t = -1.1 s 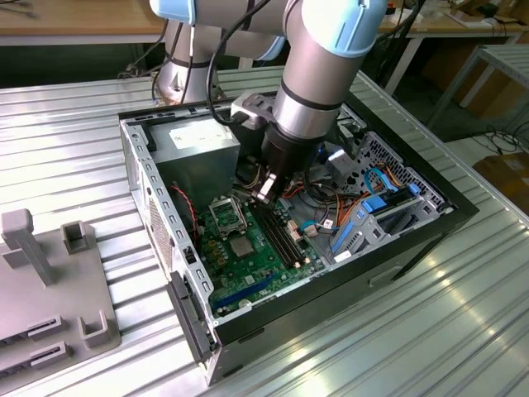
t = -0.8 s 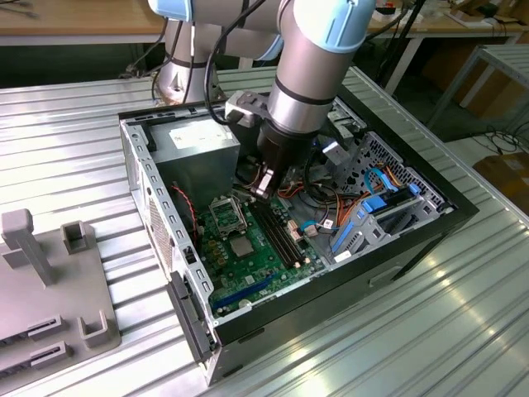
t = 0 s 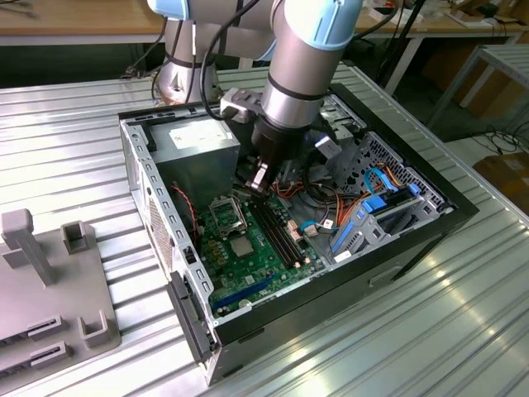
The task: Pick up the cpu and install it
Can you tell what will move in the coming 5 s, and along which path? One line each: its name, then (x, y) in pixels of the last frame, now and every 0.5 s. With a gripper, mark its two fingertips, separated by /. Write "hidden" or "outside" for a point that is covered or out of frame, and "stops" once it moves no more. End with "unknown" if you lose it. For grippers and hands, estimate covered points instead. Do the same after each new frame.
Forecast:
gripper: (258, 201)/(257, 201) (258, 202)/(257, 202) (257, 201)/(256, 201) (255, 200)/(255, 200) (254, 199)/(254, 199) (253, 199)/(252, 199) (252, 198)/(252, 199) (251, 198)/(251, 198) (250, 198)/(250, 198) stops

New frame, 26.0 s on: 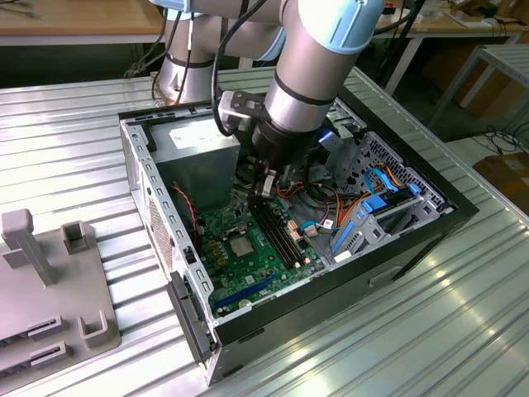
metal CPU socket retention bracket: (233, 218) (234, 220) (234, 221) (235, 224) (235, 226) (236, 229) (238, 236) (240, 244) stops
gripper: (255, 201)/(255, 202) (257, 205)/(257, 205) (259, 208)/(259, 208) (261, 212)/(261, 212) stops

